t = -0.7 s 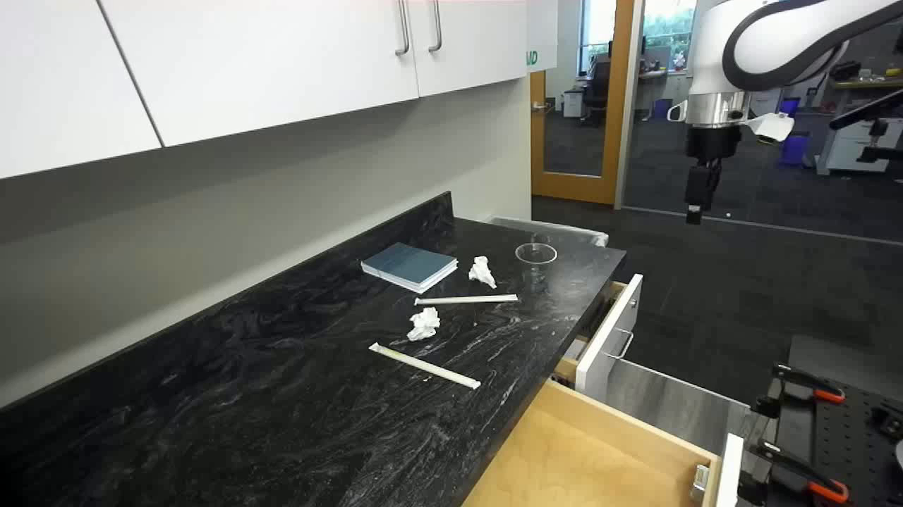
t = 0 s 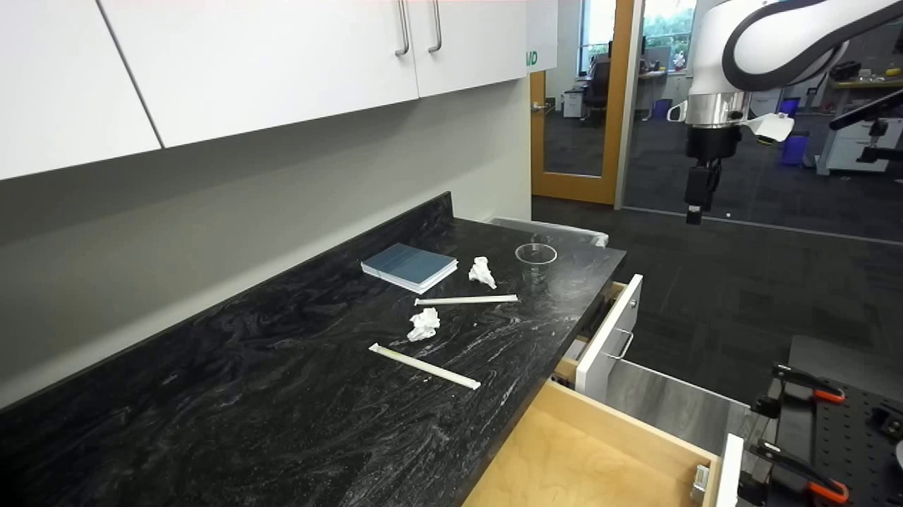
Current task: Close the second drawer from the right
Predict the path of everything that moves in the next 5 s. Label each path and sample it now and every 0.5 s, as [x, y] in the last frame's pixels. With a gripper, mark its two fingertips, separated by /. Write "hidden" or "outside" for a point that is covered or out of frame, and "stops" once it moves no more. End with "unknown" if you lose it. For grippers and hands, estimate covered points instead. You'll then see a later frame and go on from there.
gripper: [702, 210]/[693, 222] [702, 210]/[693, 222] [694, 212]/[691, 230] [707, 289]/[736, 330] [724, 320]/[765, 368] [717, 398]/[796, 464] outside outside outside outside outside

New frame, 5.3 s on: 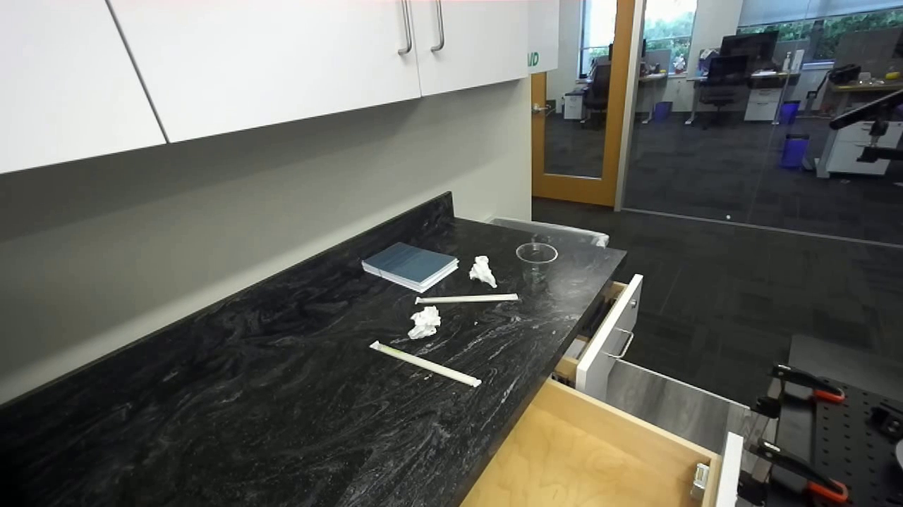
wooden drawer with white front: [610, 459] [610, 459] [610, 459] [610, 459] [610, 459] [601, 458] [583, 455] [565, 452] [549, 450] [536, 448] [526, 446]
gripper: outside outside outside outside outside outside outside outside outside outside [516, 492]/[517, 489]

